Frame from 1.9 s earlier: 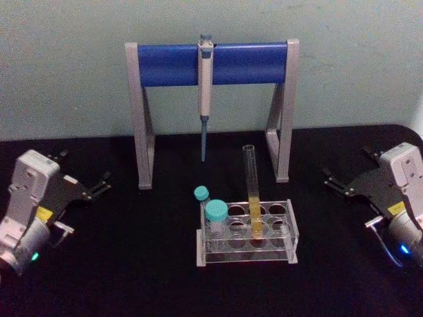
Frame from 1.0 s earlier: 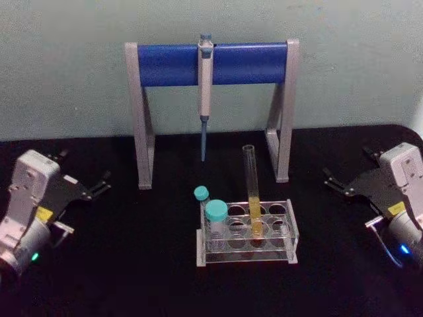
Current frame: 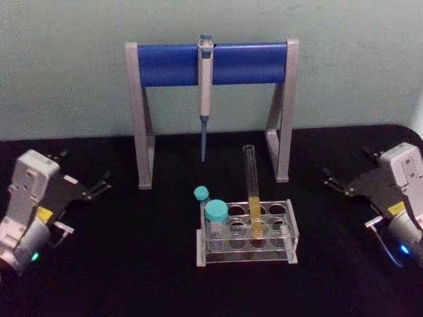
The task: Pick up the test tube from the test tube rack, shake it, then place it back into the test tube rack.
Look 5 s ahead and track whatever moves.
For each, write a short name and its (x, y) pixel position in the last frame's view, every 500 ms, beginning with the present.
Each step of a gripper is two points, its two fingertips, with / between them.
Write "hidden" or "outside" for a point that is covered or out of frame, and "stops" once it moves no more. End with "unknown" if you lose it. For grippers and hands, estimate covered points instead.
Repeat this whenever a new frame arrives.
robot's right gripper: (328, 169)/(366, 148) (328, 169)/(366, 148) (328, 169)/(366, 148) (317, 175)/(355, 154) (285, 189)/(319, 167) (262, 199)/(291, 175) (244, 196)/(270, 171) (236, 189)/(261, 164) (237, 188)/(260, 165) (244, 182)/(255, 171) (247, 179)/(253, 173)

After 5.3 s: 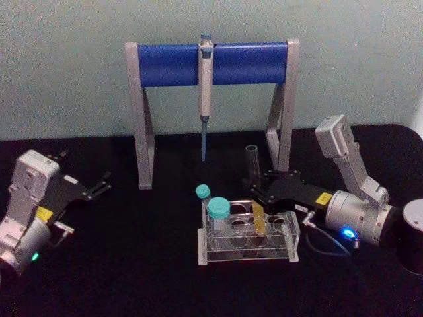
glass test tube with yellow liquid: (256, 191) (257, 183) (262, 162) (261, 139) (263, 125) (279, 133) (260, 142) (249, 127) (265, 124) (277, 125) (268, 125)
robot's right gripper: (246, 179)/(253, 173) (248, 173)/(255, 167) (254, 153)/(261, 146) (253, 118)/(260, 111) (252, 112)/(259, 105) (277, 123)/(285, 116) (242, 133)/(249, 126) (242, 113)/(249, 107) (252, 111)/(260, 105) (276, 119)/(284, 113) (256, 136)/(264, 130)

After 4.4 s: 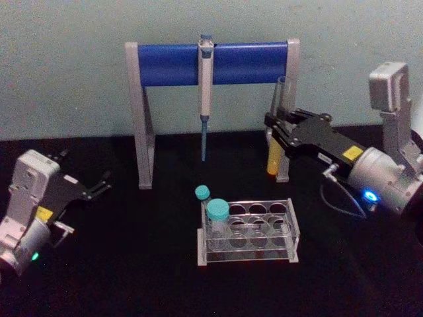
glass test tube with yellow liquid: (278, 125) (270, 125) (262, 125) (257, 124) (269, 125) (278, 138) (273, 150) (274, 144) (274, 137) (274, 133) (272, 139)
robot's right gripper: (272, 114)/(280, 109) (264, 136)/(272, 130) (234, 120)/(242, 113) (251, 112)/(259, 107) (258, 111)/(266, 106) (280, 125)/(288, 119) (247, 144)/(254, 137) (237, 125)/(244, 119) (264, 120)/(272, 114) (265, 120)/(273, 115) (262, 126)/(270, 120)

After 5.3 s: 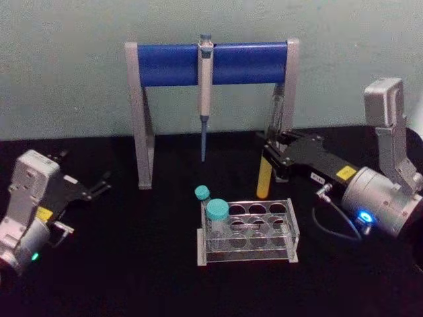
glass test tube with yellow liquid: (271, 147) (267, 159) (264, 169) (260, 180) (259, 188) (259, 196) (258, 194) stops
robot's right gripper: (262, 134)/(270, 129) (256, 153)/(264, 148) (255, 156)/(262, 150) (252, 167)/(260, 162) (252, 177)/(259, 172) (252, 185)/(259, 180) (251, 185)/(258, 180) (245, 189)/(263, 176) (240, 194)/(269, 172) (248, 195)/(278, 172) (291, 192)/(327, 173)

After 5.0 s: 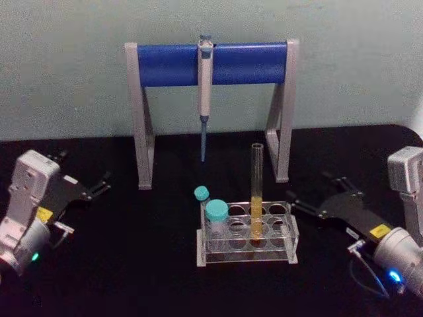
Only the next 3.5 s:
robot's right gripper: (291, 192)/(327, 173) (310, 192)/(351, 177) (307, 203)/(346, 191) stops

